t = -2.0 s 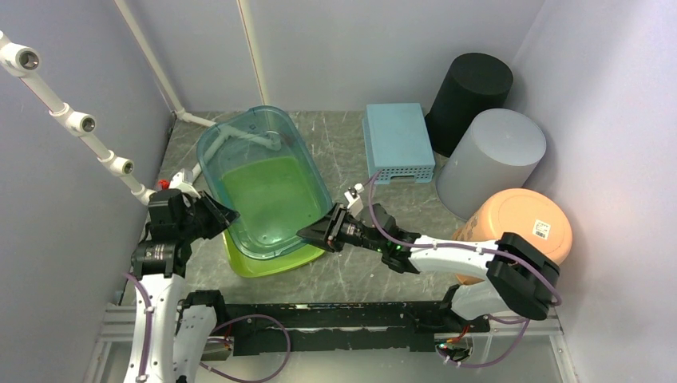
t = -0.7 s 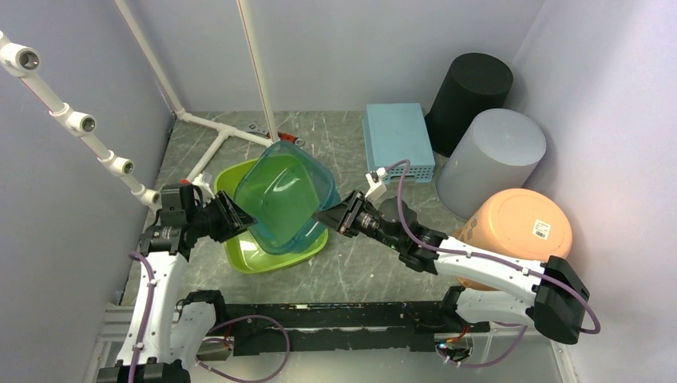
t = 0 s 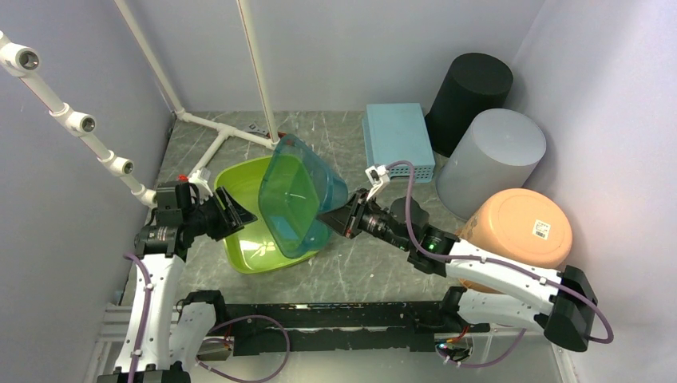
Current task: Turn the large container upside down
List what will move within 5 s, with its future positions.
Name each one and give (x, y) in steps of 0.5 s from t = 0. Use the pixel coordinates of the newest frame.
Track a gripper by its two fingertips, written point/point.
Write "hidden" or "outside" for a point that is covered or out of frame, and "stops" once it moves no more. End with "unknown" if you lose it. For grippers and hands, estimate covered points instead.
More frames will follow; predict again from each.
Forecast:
translucent teal container: (300, 197) (305, 198) (306, 197) (303, 192) (299, 187) (293, 186) (284, 191) (284, 195) (285, 201) stops
robot's left gripper: (243, 225)/(255, 217) (237, 224)/(250, 216) (254, 216)/(264, 208) (282, 225)/(295, 226) (302, 240)/(316, 250) (303, 236)/(316, 246) (304, 242)/(307, 245) (307, 251)/(310, 254) (307, 261)/(309, 264) stops
robot's right gripper: (318, 215)/(320, 214) (317, 233)/(319, 231) (321, 230)/(324, 228) (329, 207)/(331, 206) (327, 205)/(329, 205) (322, 210)/(323, 210) (318, 212)/(319, 212) (325, 207)/(333, 207) (329, 201)/(341, 203) (329, 204)/(338, 205) (329, 203)/(335, 203)

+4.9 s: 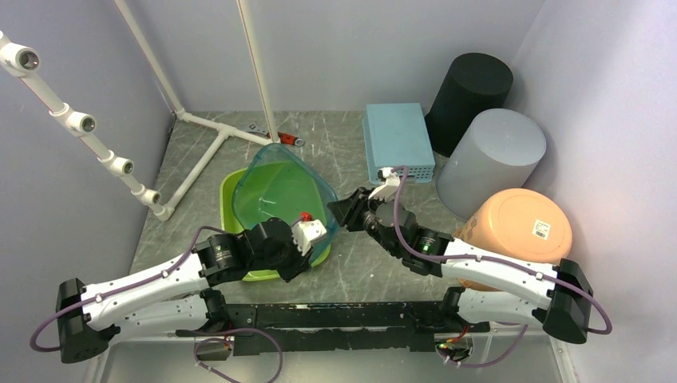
translucent teal container: (286, 202) (285, 204) (296, 200) (320, 182) (347, 170) (339, 178) (325, 188) (321, 197) (318, 206) (330, 206) (336, 193)
lime green tub: (275, 221) (275, 221) (276, 221) (276, 221) (276, 221) (276, 221) (276, 222) (276, 222) (276, 223) (272, 224) (256, 230)
robot's left gripper: (308, 263)/(310, 266) (309, 263)/(311, 267) (295, 233)/(315, 254) (240, 227)/(273, 230) (234, 230)/(268, 230) (237, 230)/(269, 227) (226, 233)/(257, 225) (224, 234)/(256, 226) (223, 235)/(254, 226) (233, 244)/(263, 234) (212, 247)/(236, 228)
robot's right gripper: (329, 203)/(335, 203) (328, 200)/(330, 200) (330, 191)/(332, 190) (340, 168)/(342, 167) (355, 153)/(358, 152) (336, 179)/(338, 177) (304, 206)/(307, 205) (281, 227)/(283, 226) (279, 236)/(281, 234) (300, 245)/(302, 243) (309, 228)/(311, 226)

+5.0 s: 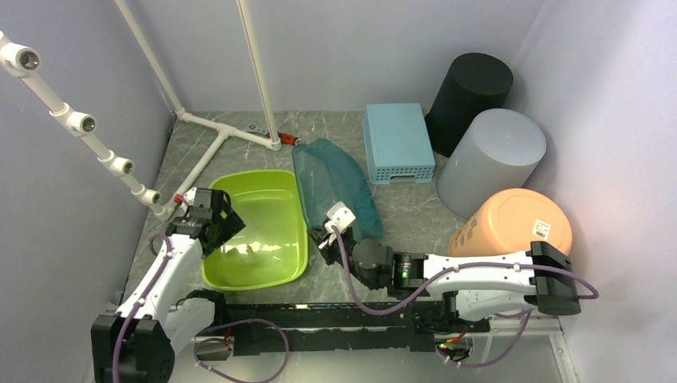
translucent teal container: (336, 194) (334, 190) (332, 180) (329, 174) (331, 162) (331, 155) (330, 152) stops
robot's left gripper: (213, 247)/(237, 228) (193, 246)/(217, 224) (191, 246)/(215, 223) (190, 245)/(214, 223) (191, 246)/(215, 223) (190, 246)/(214, 223) (190, 247)/(214, 224) (190, 246)/(215, 223) (189, 244)/(214, 222) (191, 240)/(218, 220) (198, 237)/(226, 220)
robot's right gripper: (309, 229)/(310, 227) (301, 228)/(303, 226) (290, 215)/(291, 214) (292, 211)/(293, 210) (296, 197)/(296, 196) (297, 185)/(298, 183) (297, 184)/(304, 178) (305, 189)/(312, 187) (300, 189)/(306, 188) (307, 196)/(314, 195) (304, 194)/(313, 193)

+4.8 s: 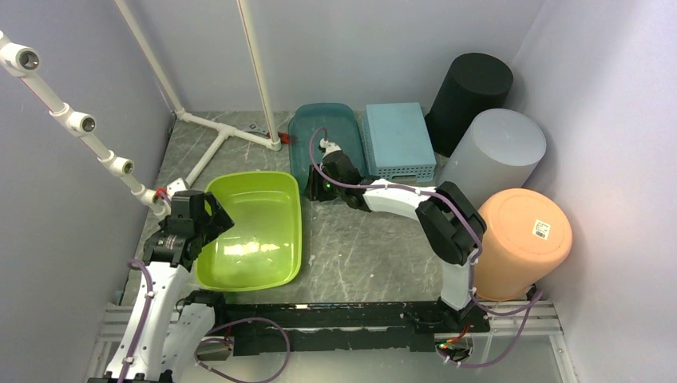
lime green tub: (250, 231) (250, 231) (250, 231) (250, 231) (253, 241) (287, 242) (308, 243) (304, 246) (299, 245) stops
robot's left gripper: (197, 238)/(225, 220) (202, 234)/(230, 218) (202, 232)/(231, 217) (205, 230)/(233, 215) (204, 229)/(233, 215) (201, 225)/(230, 211) (231, 223)/(255, 215) (241, 226)/(252, 221) (242, 222)/(243, 222) stops
robot's right gripper: (304, 194)/(312, 193) (308, 180)/(318, 179) (307, 181)/(319, 180) (290, 219)/(303, 219) (299, 226)/(299, 226) (336, 226)/(337, 226) (358, 229)/(359, 229) (351, 229)/(352, 228) (341, 228)/(346, 227) (340, 227)/(344, 227) (340, 219)/(341, 220)

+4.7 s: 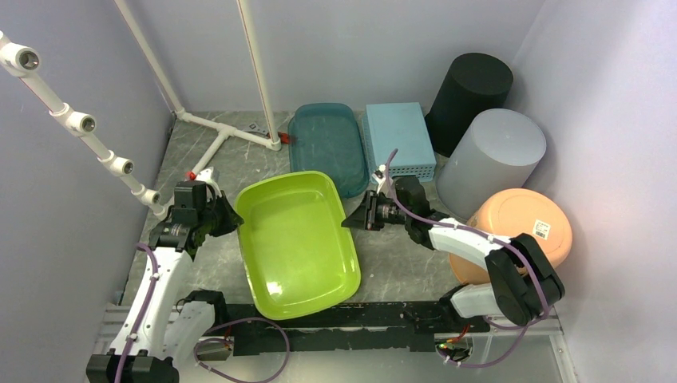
translucent teal container: (328, 150) (328, 150) (328, 150) (328, 150) (328, 150) (328, 150) (331, 150) (334, 149) (329, 151) (322, 153) (309, 164)
lime green tub: (297, 245) (297, 249) (297, 252) (324, 259) (346, 259) (349, 259) (349, 259) (349, 259) (349, 259) (349, 259) (348, 269)
robot's left gripper: (241, 220)/(242, 220) (241, 221)/(242, 221) (239, 224)/(247, 221) (226, 222)/(252, 213) (226, 213)/(252, 203) (249, 179)/(269, 167) (276, 158)/(297, 151) (281, 149)/(302, 144) (285, 154)/(306, 151) (290, 154)/(311, 153) (281, 164)/(303, 162)
robot's right gripper: (341, 224)/(344, 224) (339, 221)/(341, 221) (341, 226)/(341, 226) (371, 239)/(371, 239) (384, 181)/(413, 185) (330, 143)/(353, 144) (328, 125)/(351, 126) (333, 136)/(353, 137) (334, 138)/(355, 139) (341, 141)/(361, 143) (325, 173)/(344, 175)

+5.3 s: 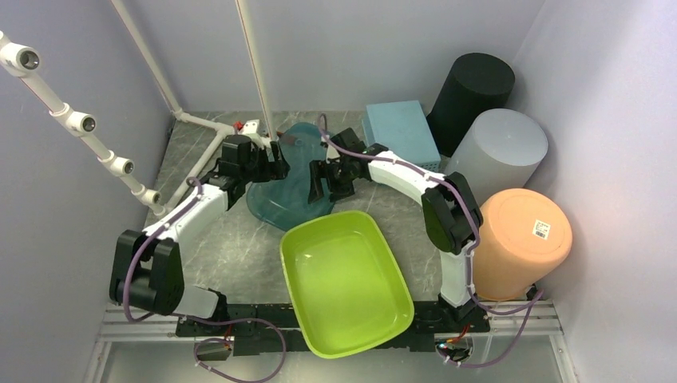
translucent teal container: (295, 178) (270, 199) (273, 203) (254, 210) (240, 215) stops
lime green tub: (347, 284) (345, 300) (345, 300) (345, 300) (345, 300) (345, 300) (344, 300) (341, 291) (346, 269) (357, 264) (354, 265)
robot's left gripper: (266, 169)/(290, 167) (237, 191)/(265, 187) (223, 202)/(253, 195) (211, 206)/(243, 196) (216, 205)/(247, 195) (268, 214)/(293, 211) (281, 224)/(304, 223) (283, 220)/(307, 220) (304, 202)/(322, 209) (310, 211)/(310, 211) (300, 215)/(300, 215)
robot's right gripper: (308, 202)/(328, 201) (288, 217)/(308, 213) (302, 171)/(322, 171) (256, 208)/(276, 209) (275, 194)/(297, 194) (351, 220)/(374, 218) (369, 249)/(378, 247) (368, 238)/(370, 238) (361, 207)/(362, 205) (355, 203)/(356, 200) (356, 219)/(363, 202)

